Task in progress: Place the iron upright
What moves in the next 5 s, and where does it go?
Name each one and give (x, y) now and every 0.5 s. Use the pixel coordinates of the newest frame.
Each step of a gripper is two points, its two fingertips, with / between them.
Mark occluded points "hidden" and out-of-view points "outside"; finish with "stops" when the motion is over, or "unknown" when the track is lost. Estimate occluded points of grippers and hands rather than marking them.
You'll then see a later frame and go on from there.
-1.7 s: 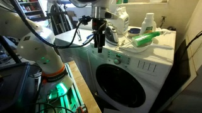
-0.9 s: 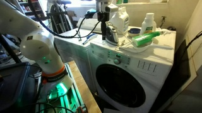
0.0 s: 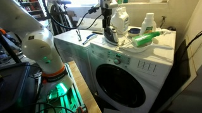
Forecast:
gripper: (106, 32)/(108, 27) (107, 29)/(112, 24) (108, 31)/(114, 26) (110, 33)/(116, 29) (110, 34)/(116, 30) (111, 34)/(114, 33) (112, 35)/(112, 34) (113, 35)/(113, 35) (113, 35)/(114, 35) stops

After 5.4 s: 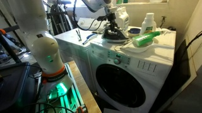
black and white clothes iron: (114, 35) (116, 33) (117, 32) (118, 31) (118, 30) (118, 29) (118, 28) (118, 27) (117, 27) stops
gripper: (116, 34)/(116, 34) (117, 32)/(117, 32) (119, 28)/(119, 28) (119, 27)/(119, 27) (118, 26)/(119, 26) (116, 25)/(116, 25) (116, 25)/(116, 25) (116, 25)/(116, 25) (114, 26)/(114, 26) stops

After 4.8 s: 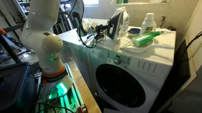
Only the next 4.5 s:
gripper: (113, 25)/(113, 25) (114, 28)/(115, 28) (116, 31)/(116, 31) (115, 32)/(115, 32) (113, 35)/(114, 33) (110, 34)/(113, 32) (108, 29)/(112, 27) (107, 28)/(111, 25) (104, 26)/(108, 23) (102, 20)/(106, 18)

